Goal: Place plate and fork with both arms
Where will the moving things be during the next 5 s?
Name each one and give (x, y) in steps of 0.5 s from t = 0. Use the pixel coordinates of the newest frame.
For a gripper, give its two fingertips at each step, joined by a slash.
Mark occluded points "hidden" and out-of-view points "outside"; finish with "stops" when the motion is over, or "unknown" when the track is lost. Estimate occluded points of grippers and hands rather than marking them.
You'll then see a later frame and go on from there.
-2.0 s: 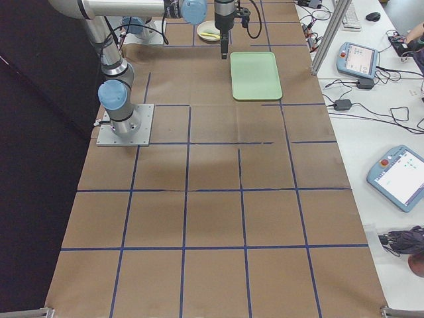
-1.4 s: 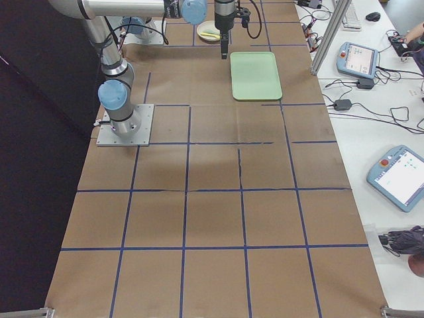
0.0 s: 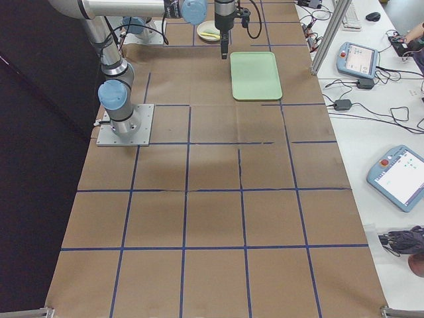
round white plate: (211, 31) (211, 31) (211, 31) (211, 31) (211, 31) (211, 31) (211, 31) (213, 31) (216, 31) (219, 31) (230, 37)
yellow plastic fork: (212, 35) (212, 35) (212, 35) (212, 35) (212, 35) (212, 35) (212, 35) (214, 35) (217, 35) (221, 35) (233, 40)
pale green spoon: (213, 31) (213, 31) (213, 31) (213, 31) (213, 31) (213, 31) (213, 31) (214, 31) (217, 31) (221, 31) (231, 37)
robot's left gripper: outside outside (212, 2)/(210, 8) (214, 11)/(211, 17) (217, 16)/(215, 20) (218, 19)/(216, 22) (217, 22)/(216, 24) (217, 23)/(217, 23) (218, 21)/(218, 21) (221, 22)/(221, 22) (228, 26)/(228, 26)

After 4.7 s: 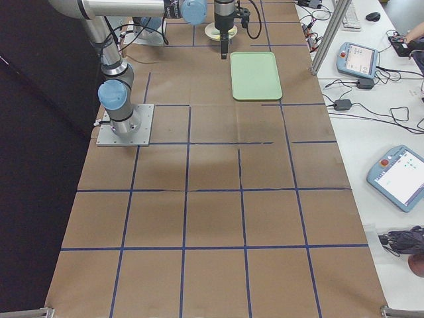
round white plate: (221, 31) (238, 41) (251, 52) (254, 65) (256, 71) stops
yellow plastic fork: (223, 34) (240, 44) (253, 56) (256, 70) (258, 76) stops
pale green spoon: (222, 31) (239, 41) (251, 52) (254, 66) (256, 72) stops
robot's left gripper: (223, 24)/(223, 24) (235, 29)/(235, 29) (255, 44)/(255, 44) (258, 59)/(258, 59) (257, 60)/(257, 60) (259, 59)/(259, 59) (259, 59)/(259, 59) (258, 52)/(257, 55) (245, 19)/(243, 26) outside/(216, 1) outside
robot's right gripper: (224, 46)/(224, 59) (224, 46)/(224, 59) (224, 46)/(224, 59) (224, 46)/(224, 59) (224, 46)/(224, 59) (224, 46)/(224, 59) (224, 46)/(224, 59) (224, 46)/(224, 59) (224, 46)/(224, 59) (226, 46)/(226, 58) (239, 44)/(240, 57)

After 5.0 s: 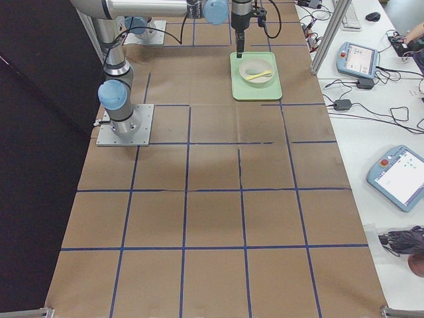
robot's right gripper: (239, 44)/(240, 57) (256, 42)/(259, 54) (262, 45)/(265, 56) (261, 52)/(263, 62) (261, 60)/(263, 70) (261, 66)/(262, 73) (259, 70)/(260, 75) (257, 73)/(258, 77) stops

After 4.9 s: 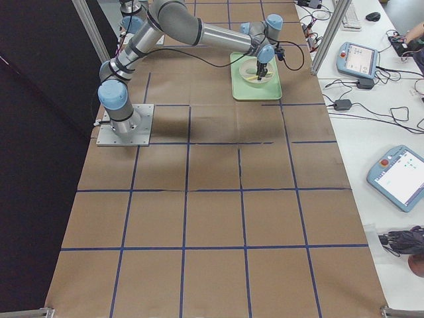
yellow plastic fork: (260, 76) (260, 76) (260, 76) (261, 74) (263, 72) (265, 69) (265, 73) (264, 81) (263, 90) (262, 95) (262, 97)
robot's right gripper: (258, 75)/(259, 80) (258, 76)/(259, 79) (258, 77)/(258, 79) (260, 76)/(260, 77) (262, 68)/(262, 69) (264, 65)/(264, 66) (263, 79)/(263, 80) (262, 91)/(262, 92) (261, 92)/(261, 94) (261, 91)/(262, 96) (262, 84)/(264, 96)

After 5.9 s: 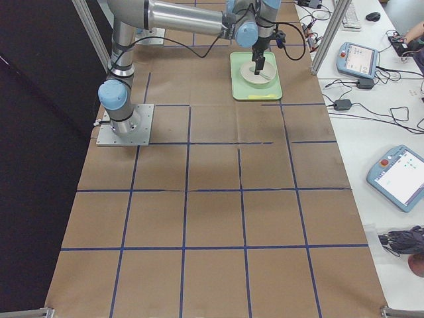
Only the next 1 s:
robot's right gripper: (254, 62)/(256, 75) (235, 49)/(236, 62) (223, 46)/(224, 59)

